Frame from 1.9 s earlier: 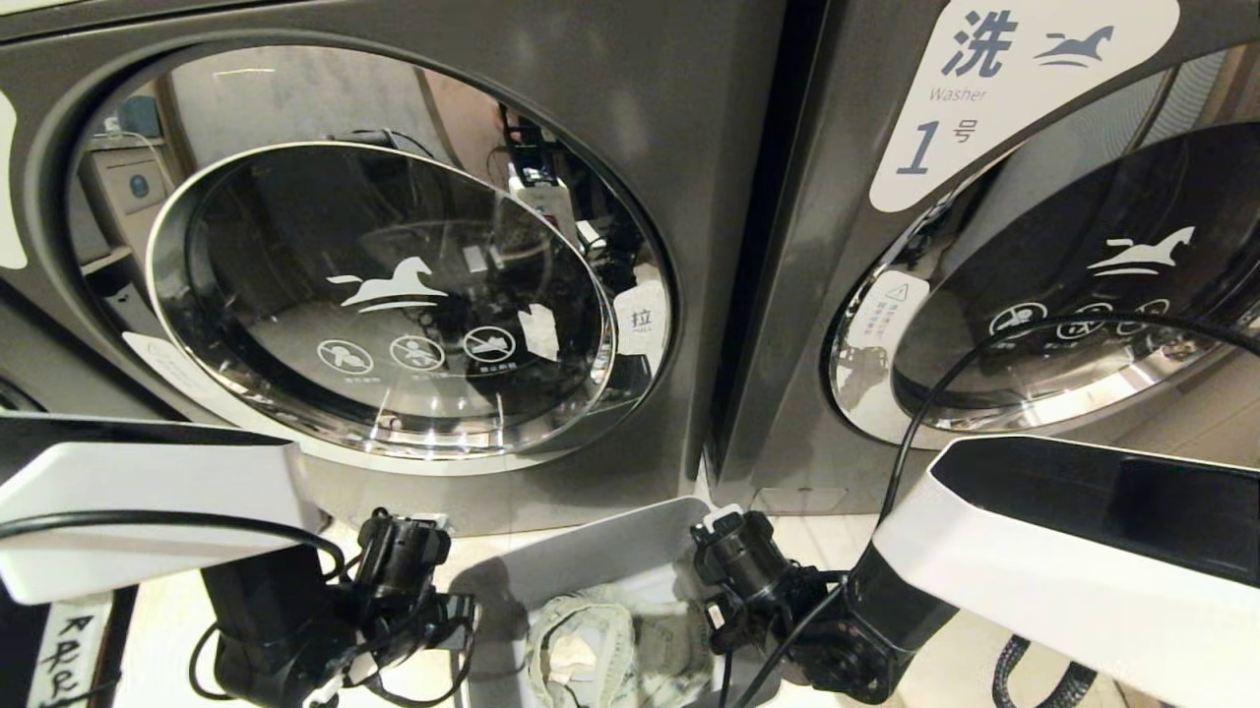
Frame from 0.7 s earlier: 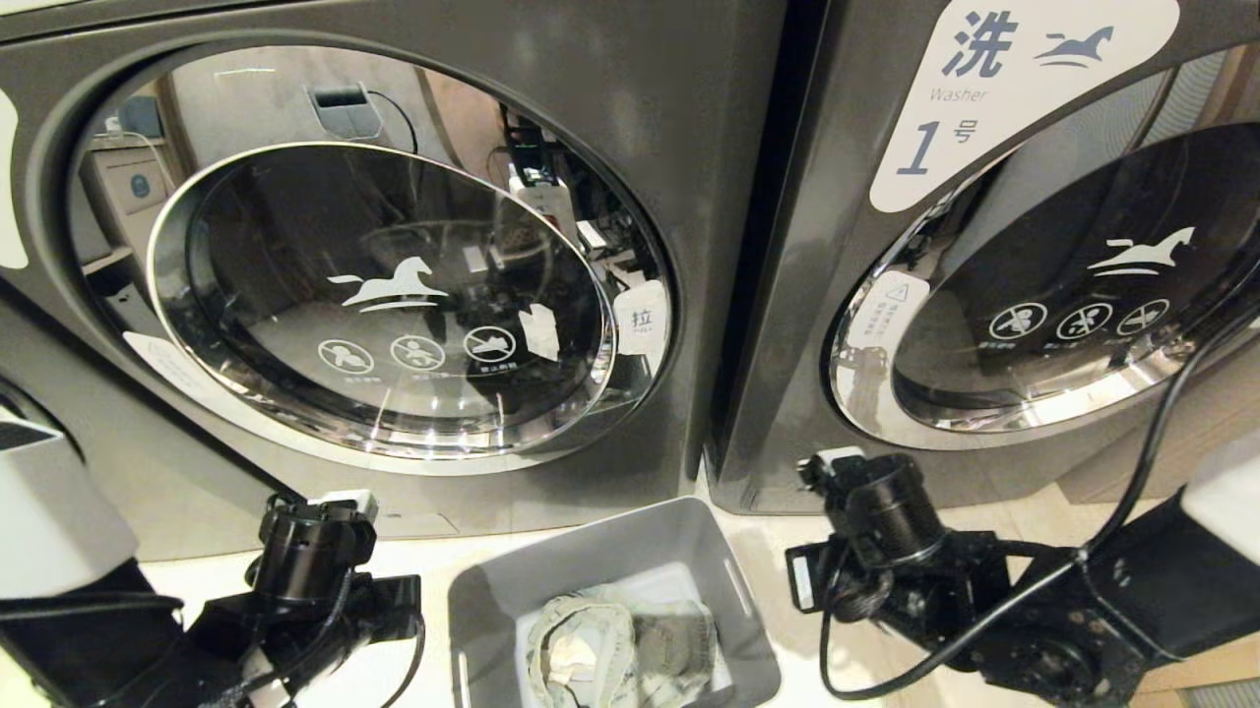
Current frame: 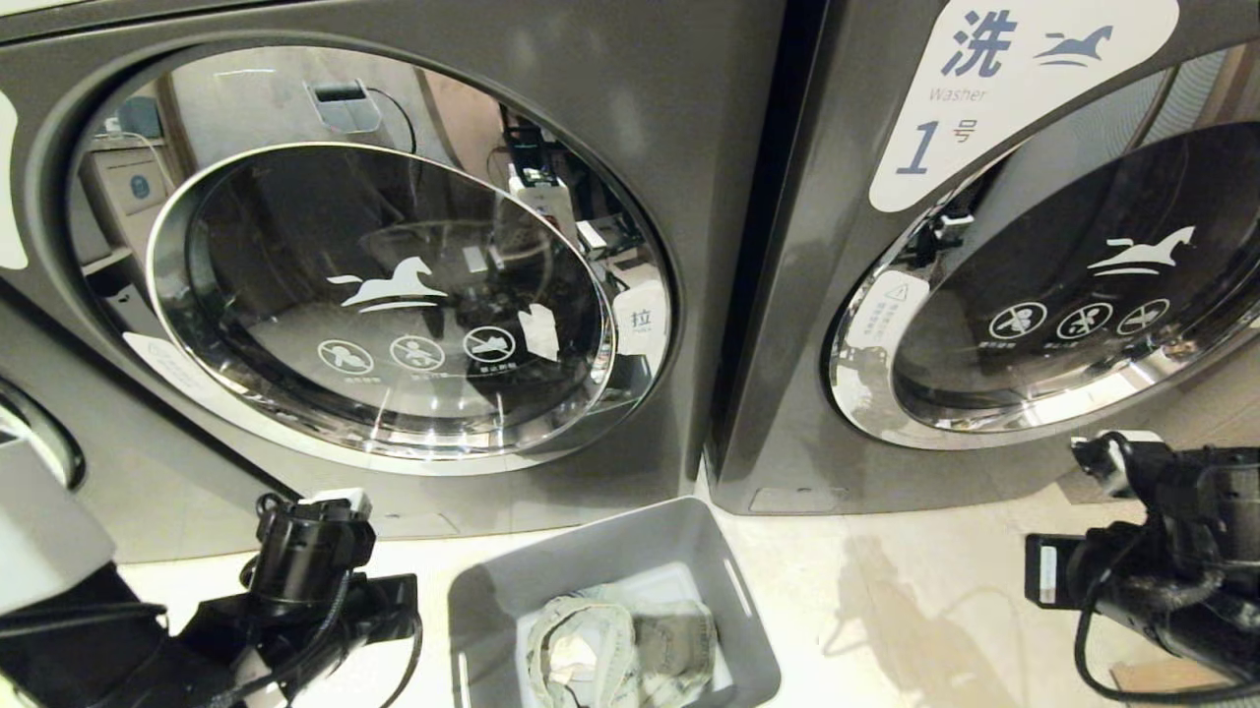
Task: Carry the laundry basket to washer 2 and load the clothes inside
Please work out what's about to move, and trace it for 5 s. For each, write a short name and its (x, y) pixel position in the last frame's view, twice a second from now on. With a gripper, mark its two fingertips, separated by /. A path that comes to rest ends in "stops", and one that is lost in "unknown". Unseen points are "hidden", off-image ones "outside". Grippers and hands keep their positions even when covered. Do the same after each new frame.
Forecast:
robot's left gripper: (371, 581)/(374, 581) (354, 618)/(357, 618) (265, 657)/(269, 657) outside outside outside outside outside outside outside outside
robot's right gripper: (1027, 531)/(1031, 531) (1147, 634)/(1152, 634) (1233, 655)/(1238, 654) outside outside outside outside stops

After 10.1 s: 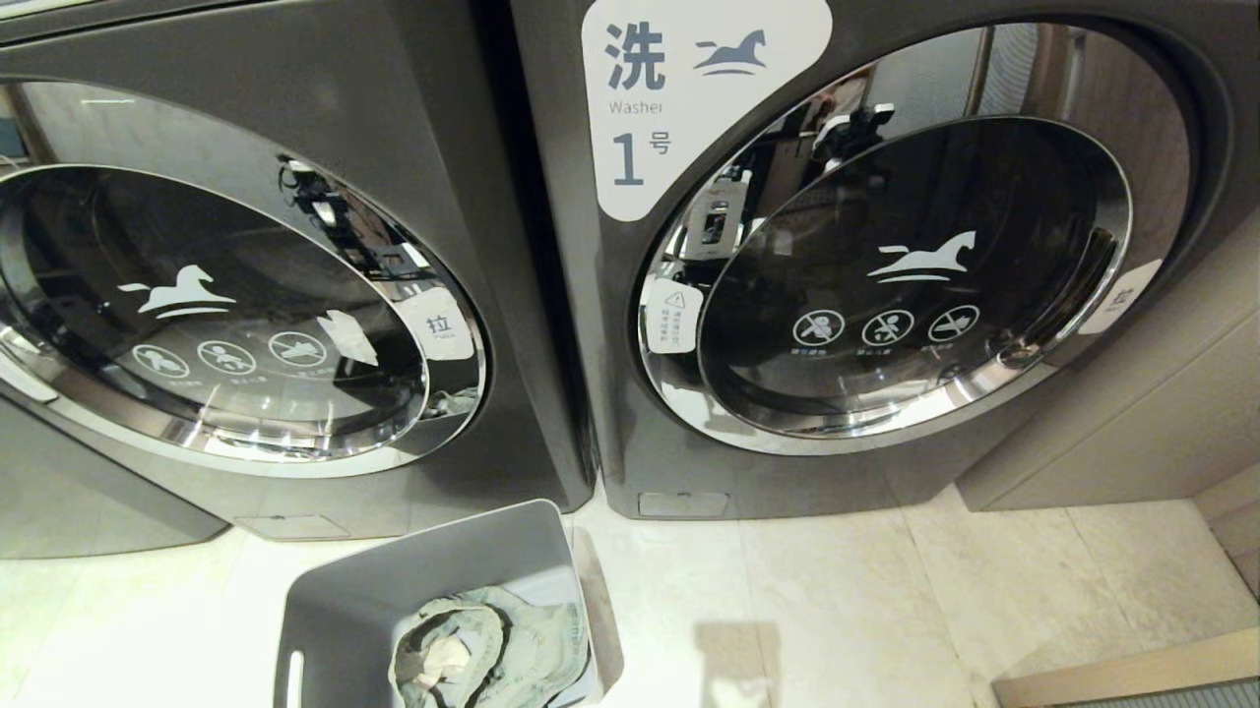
robot's left gripper: outside outside (270, 527)/(272, 527) (315, 469)/(317, 469) (290, 417)/(292, 416) (297, 444)/(300, 443) (305, 452)/(313, 448) (316, 415)/(353, 397) (318, 381)/(364, 363) (317, 342)/(362, 327) (325, 360)/(370, 343)

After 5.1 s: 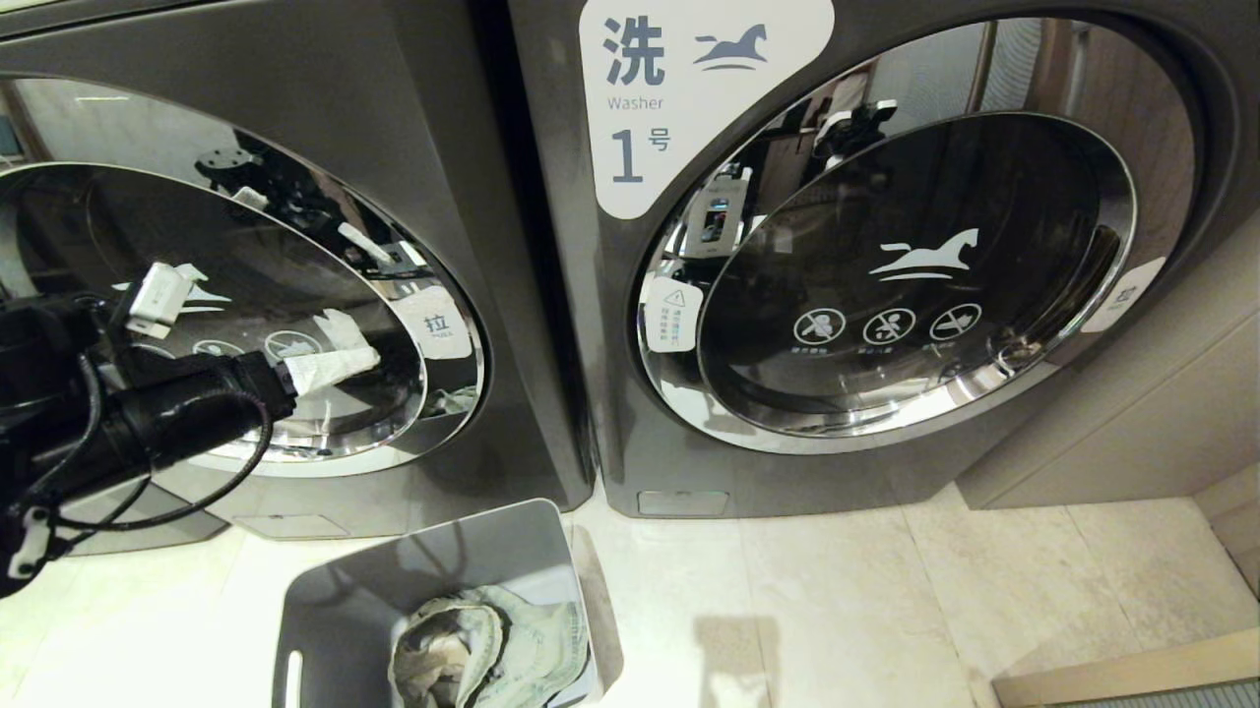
robot's left gripper: (325, 358)/(370, 341) (306, 340)/(354, 321) (239, 419)/(298, 407) (164, 548)/(255, 559) outside outside outside stops

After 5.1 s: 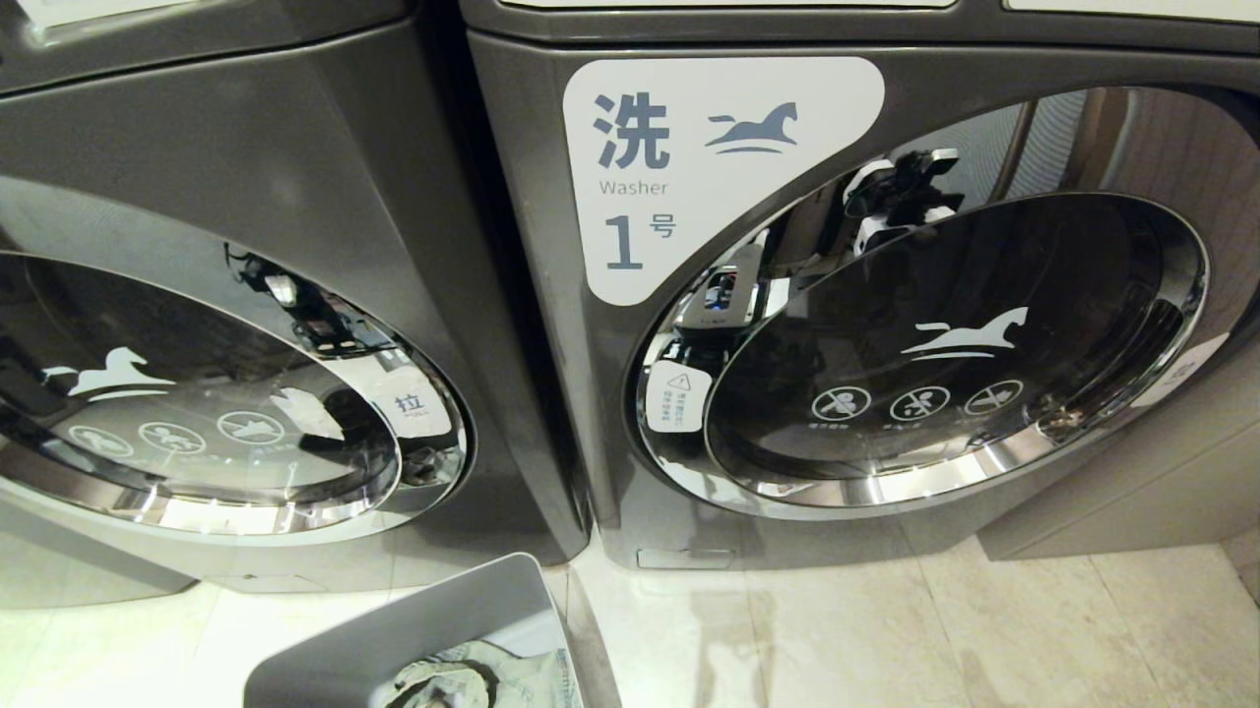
robot's left gripper: outside outside outside outside outside outside outside outside outside outside (80, 554)/(84, 552)

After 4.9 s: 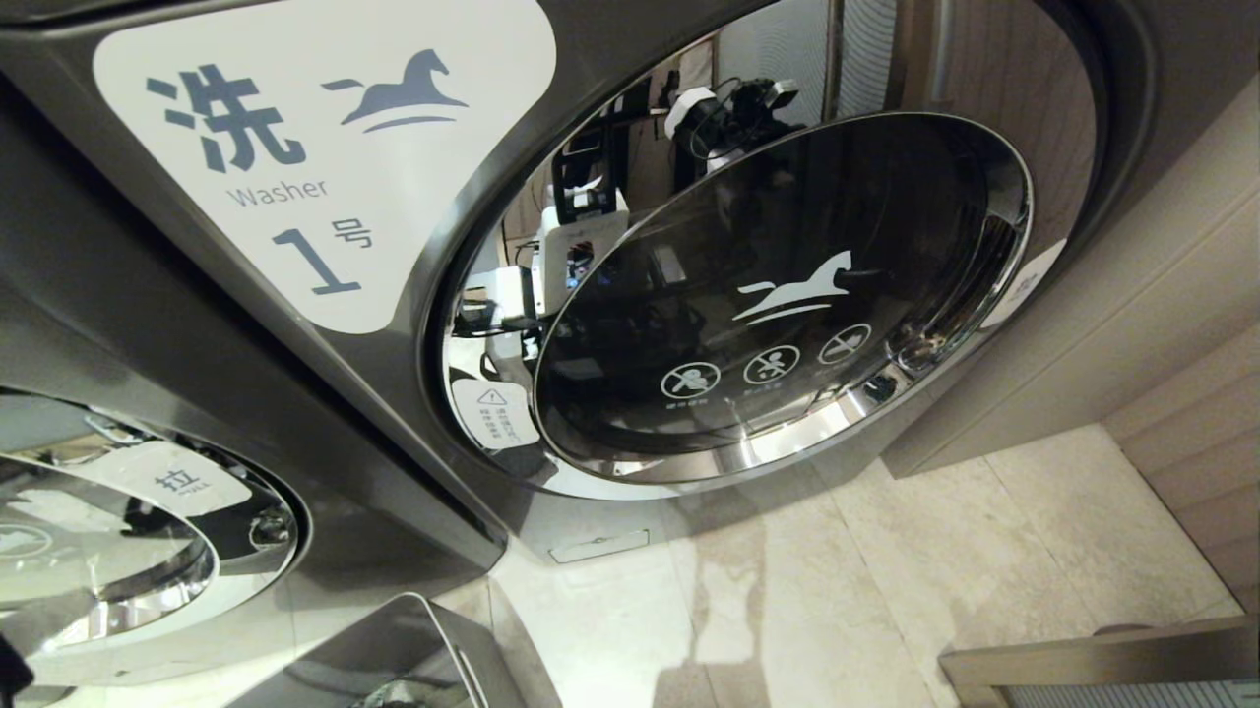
robot's left gripper: (57, 581)/(62, 578) (106, 553)/(109, 551) (143, 565)/(147, 563) (148, 573)/(151, 571) (116, 557)/(120, 555) (170, 500)/(173, 498) (151, 513)/(155, 511) (112, 586)/(117, 584) (75, 706)/(80, 705) outside outside

